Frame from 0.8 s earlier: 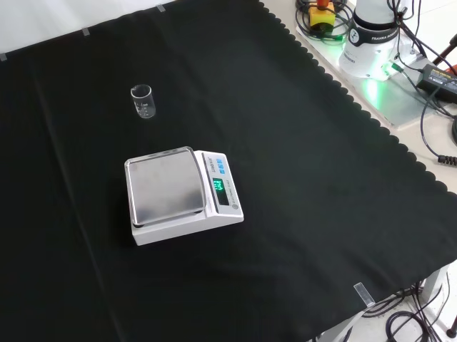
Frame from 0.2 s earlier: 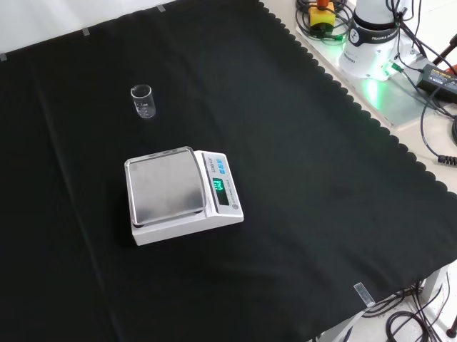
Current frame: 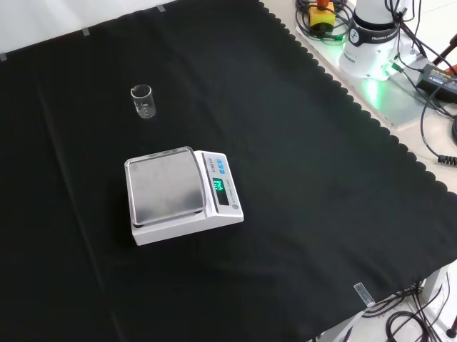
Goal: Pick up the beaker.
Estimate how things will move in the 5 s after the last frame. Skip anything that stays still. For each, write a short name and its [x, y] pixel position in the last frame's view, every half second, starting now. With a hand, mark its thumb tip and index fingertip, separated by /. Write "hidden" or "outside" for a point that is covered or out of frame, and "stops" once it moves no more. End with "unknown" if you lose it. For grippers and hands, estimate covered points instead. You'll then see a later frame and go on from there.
white five-fingered robot hand: outside outside [164, 36]/[109, 8] [142, 67]/[88, 42] [129, 86]/[80, 64] [134, 96]/[89, 75] [143, 103]/[102, 81] [147, 107]/[110, 85] [151, 109]/[116, 89] [151, 110]/[120, 95] [150, 111]/[123, 99]

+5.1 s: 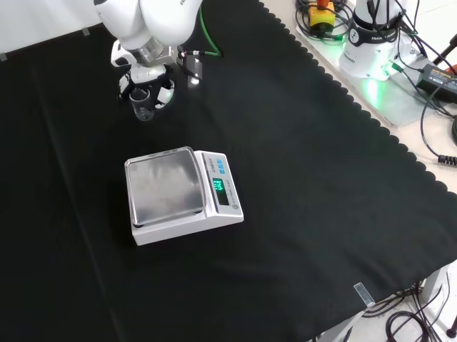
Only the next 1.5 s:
small clear glass beaker: [142, 104] [141, 105] [140, 103] [136, 94]
white five-fingered robot hand: [149, 111]/[124, 100] [148, 112]/[123, 101] [147, 110]/[122, 98] [144, 102]/[119, 89]

